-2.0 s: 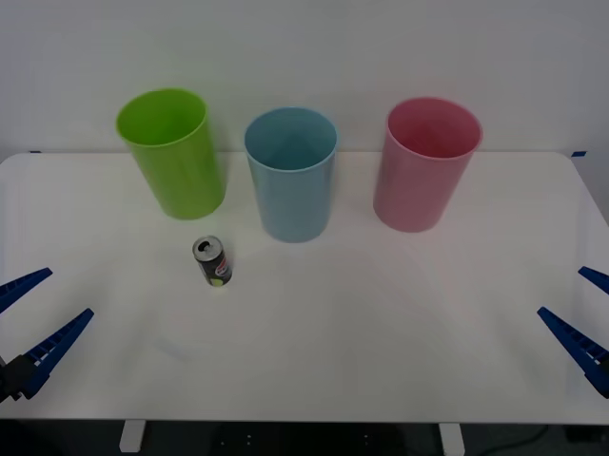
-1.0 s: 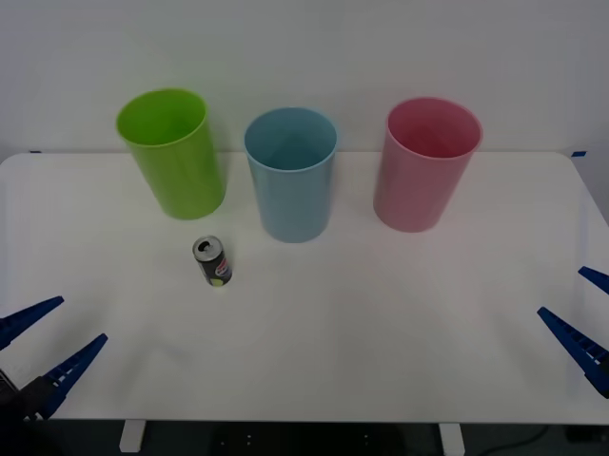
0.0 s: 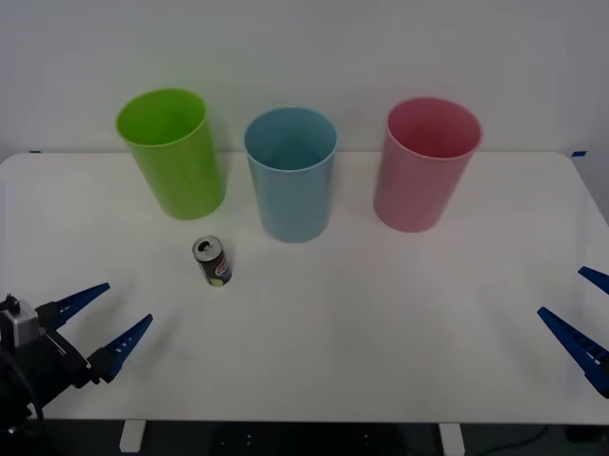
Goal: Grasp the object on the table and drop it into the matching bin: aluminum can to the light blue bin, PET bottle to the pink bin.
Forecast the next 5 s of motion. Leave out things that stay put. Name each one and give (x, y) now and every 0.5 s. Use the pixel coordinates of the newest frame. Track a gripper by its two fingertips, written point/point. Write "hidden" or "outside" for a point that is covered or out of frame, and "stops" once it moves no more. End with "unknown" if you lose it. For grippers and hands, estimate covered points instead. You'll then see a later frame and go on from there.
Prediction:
black aluminum soda can: (212, 261) (212, 261) (212, 261) (212, 261) (212, 261) (212, 261) (213, 260) (208, 255) (198, 249) (178, 236) (147, 209)
robot's left gripper: (148, 313)/(108, 285) (171, 295)/(133, 270) (193, 287)/(157, 260) (212, 277)/(174, 251) (227, 269)/(191, 243) (239, 267)/(203, 239) (233, 262)/(210, 244) (222, 254)/(220, 252) (219, 249)/(217, 247) (189, 231)/(187, 230) (153, 202)/(150, 201)

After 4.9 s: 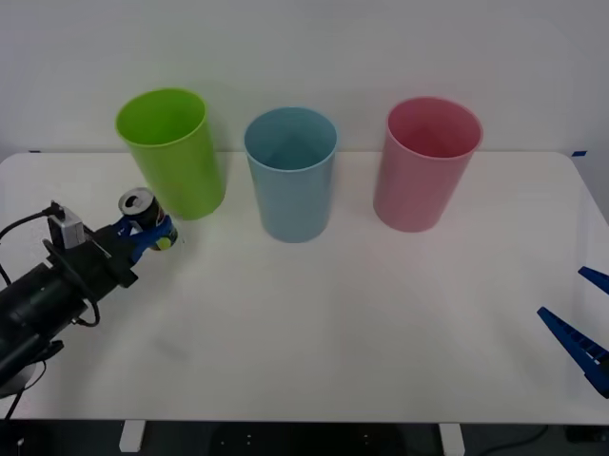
black aluminum soda can: (147, 219) (146, 180) (145, 141) (184, 106) (223, 91) (260, 86) hidden hidden hidden hidden hidden
robot's left gripper: (162, 211)/(159, 210) (144, 170)/(142, 169) (158, 133)/(156, 131) (197, 95)/(195, 94) (245, 83)/(242, 81) (275, 81)/(272, 79) (294, 77)/(291, 75) (296, 77)/(292, 75) (313, 85)/(274, 64) (301, 83)/(258, 64) (258, 97)/(218, 78)

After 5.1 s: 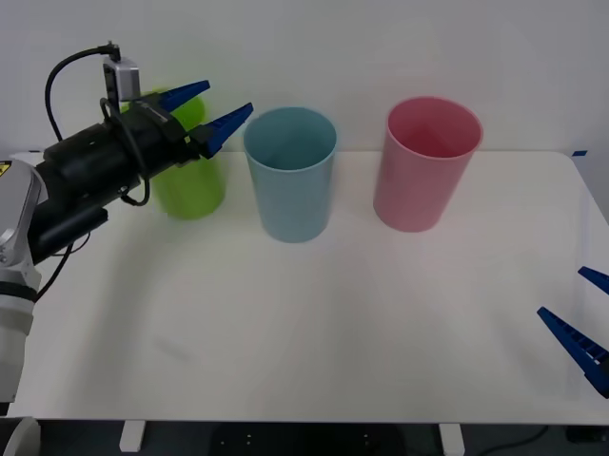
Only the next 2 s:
robot's left gripper: (245, 105)/(205, 84) (190, 145)/(151, 118) (132, 195)/(92, 161) (91, 235)/(48, 200) (62, 259)/(17, 228)

